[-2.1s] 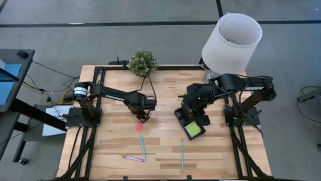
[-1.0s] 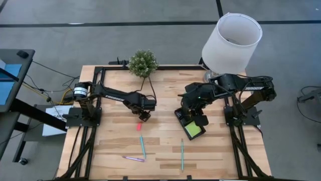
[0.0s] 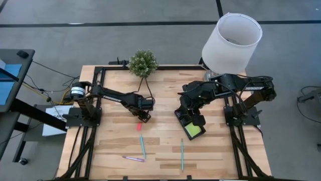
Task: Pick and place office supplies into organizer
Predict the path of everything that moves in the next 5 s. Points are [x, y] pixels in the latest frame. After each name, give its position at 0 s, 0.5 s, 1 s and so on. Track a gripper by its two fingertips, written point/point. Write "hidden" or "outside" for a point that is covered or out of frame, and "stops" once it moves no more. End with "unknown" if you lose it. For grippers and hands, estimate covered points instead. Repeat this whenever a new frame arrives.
black binder clip: [138, 117] [138, 117] hidden hidden hidden hidden hidden [185, 119] [185, 119] hidden hidden
robot's left gripper: [137, 113]/[141, 117] [138, 113]/[141, 116] [160, 108]/[163, 112] [176, 111]/[177, 115] [182, 115]/[183, 119] [180, 114]/[183, 120] [180, 114]/[182, 119] [174, 110]/[175, 114] [169, 106]/[170, 110] [158, 96]/[158, 100] [138, 73]/[140, 78]

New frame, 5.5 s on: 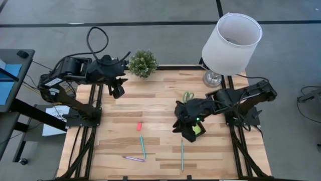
robot's left gripper: [126, 74]/[128, 79] [126, 74]/[128, 79] [126, 75]/[128, 79] [126, 75]/[128, 79] [125, 76]/[127, 79] [125, 77]/[127, 81] [126, 81]/[128, 85] [126, 81]/[128, 85] [125, 81]/[128, 84] [134, 93]/[136, 97] [152, 135]/[155, 138]
robot's right gripper: [173, 131]/[173, 127] [181, 134]/[181, 129] [192, 127]/[186, 122] [185, 135]/[179, 131] [183, 140]/[176, 136] [183, 142]/[177, 139] [184, 140]/[178, 137] [184, 139]/[179, 137] [184, 140]/[180, 138] [185, 142]/[181, 140] [185, 141]/[182, 140]

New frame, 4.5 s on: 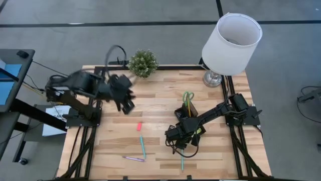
teal pencil: [182, 155] [182, 155] [176, 152] [166, 146] [163, 146] [165, 151] [167, 157] [165, 158] hidden hidden hidden
robot's left gripper: [134, 93]/[136, 97] [152, 135]/[155, 138] [160, 159]/[163, 162] [148, 156]/[151, 159] [153, 147]/[157, 153] [157, 154]/[163, 161] [156, 156]/[161, 163] [156, 158]/[158, 161] [160, 159]/[160, 159] stops
robot's right gripper: [185, 142]/[181, 140] [185, 141]/[182, 140] [183, 141]/[183, 141] [176, 138]/[175, 138] [173, 138]/[173, 137] [172, 137]/[172, 137] [175, 131]/[174, 128] [186, 139]/[183, 135] [179, 148]/[175, 143] [181, 150]/[178, 146] [181, 148]/[179, 144]

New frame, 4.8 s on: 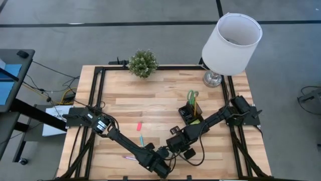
robot's left gripper: [159, 160]/[159, 161] [158, 161]/[159, 161] [159, 160]/[160, 161] [160, 160]/[163, 165] [157, 164]/[158, 165] [161, 162]/[161, 162] [160, 140]/[160, 140] [172, 90]/[172, 90] [178, 84]/[178, 84] [185, 90]/[185, 90] [190, 93]/[190, 93]
robot's right gripper: [180, 148]/[178, 144] [181, 148]/[179, 145] [179, 147]/[179, 147] [178, 149]/[178, 149] [178, 149]/[178, 149] [177, 149]/[177, 149] [198, 114]/[198, 114] [207, 100]/[207, 100] [205, 99]/[205, 99] [206, 92]/[206, 92] [205, 92]/[205, 92]

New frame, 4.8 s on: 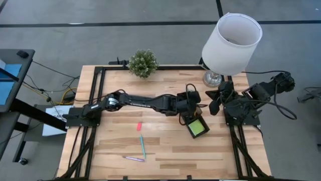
robot's left gripper: [189, 91]/[189, 91] [189, 93]/[189, 93] [193, 95]/[192, 95] [195, 93]/[193, 94] [175, 101]/[176, 107] [152, 132]/[156, 136] [148, 141]/[153, 144] [150, 124]/[155, 128] [133, 128]/[138, 129] [138, 132]/[143, 133] [139, 134]/[144, 134]
robot's right gripper: [206, 92]/[206, 92] [205, 92]/[205, 92] [205, 92]/[205, 92] [205, 92]/[205, 92] [205, 93]/[205, 93] [188, 112]/[189, 107] [177, 115]/[179, 108] [175, 113]/[177, 106] [176, 113]/[177, 107] [174, 108]/[176, 102] [174, 108]/[176, 102]

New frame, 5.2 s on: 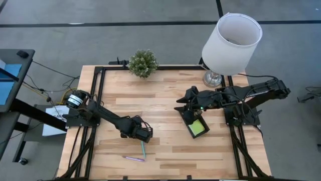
teal pen: [142, 147] [143, 148] [143, 149] [146, 146] [157, 132] [177, 102] [184, 98] [162, 123] [156, 129] stops
robot's left gripper: [139, 134]/[144, 134] [140, 133]/[143, 133] [140, 136]/[142, 136] [140, 136]/[140, 136] [159, 116]/[159, 116] [184, 81]/[184, 81] [192, 84]/[192, 84] [203, 94]/[203, 94] [196, 98]/[196, 98] [188, 104]/[188, 104] [196, 102]/[196, 103]
robot's right gripper: [174, 108]/[176, 102] [174, 108]/[176, 102] [174, 108]/[176, 102] [175, 108]/[176, 102] [183, 107]/[184, 101] [204, 107]/[202, 101] [202, 104]/[201, 98] [201, 104]/[200, 97] [203, 105]/[202, 99] [203, 105]/[202, 98] [197, 108]/[197, 101]

